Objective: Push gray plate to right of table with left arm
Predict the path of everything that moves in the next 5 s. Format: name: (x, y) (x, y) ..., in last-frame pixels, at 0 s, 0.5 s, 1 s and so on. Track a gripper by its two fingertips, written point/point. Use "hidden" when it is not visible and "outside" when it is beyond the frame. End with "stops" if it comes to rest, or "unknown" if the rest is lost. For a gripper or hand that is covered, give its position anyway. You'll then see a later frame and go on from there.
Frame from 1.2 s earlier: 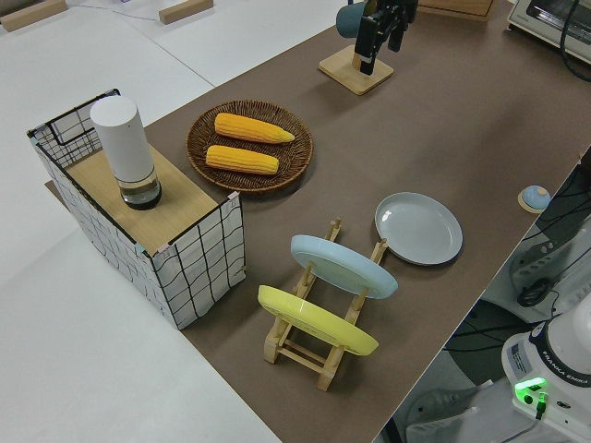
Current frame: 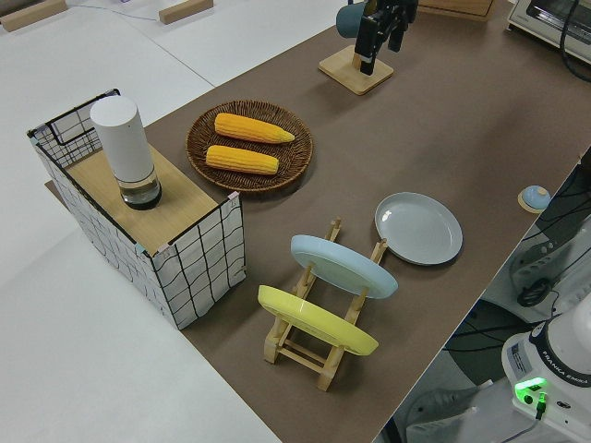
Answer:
gray plate: (418, 228) (418, 228) (418, 228) (418, 228) (418, 228) (418, 228) (418, 228) (415, 225) (412, 220) (409, 216) (412, 209)
black robot gripper: (366, 73)/(393, 50) (377, 96)/(409, 75) (377, 126)/(411, 108) (372, 159)/(408, 144) (366, 192)/(404, 180) (362, 210)/(397, 199) (358, 225)/(389, 215) (362, 229)/(384, 221) (367, 228)/(380, 222) (372, 228)/(378, 223) (377, 225)/(382, 220)

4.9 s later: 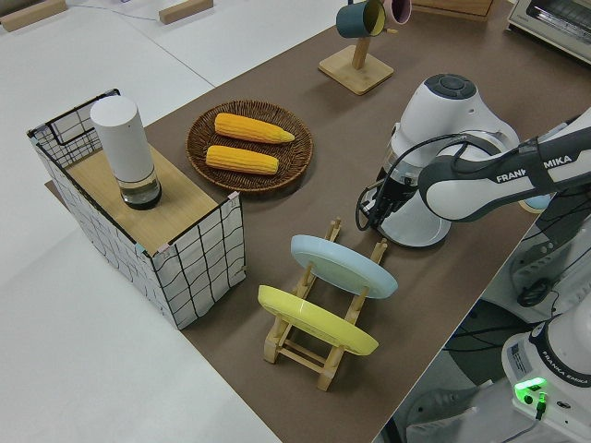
gray plate: (410, 212) (424, 186) (438, 160) (453, 143) (464, 130) (474, 117) (479, 111) stops
black robot gripper: (374, 228)/(380, 223) (395, 204)/(400, 199) (416, 181)/(421, 176) (436, 164)/(441, 158) (450, 150)/(454, 145) (463, 137)/(467, 132) (466, 129)/(470, 122) (461, 125)/(466, 117) (453, 118)/(460, 107) (425, 92)/(444, 75) (400, 68)/(430, 46)

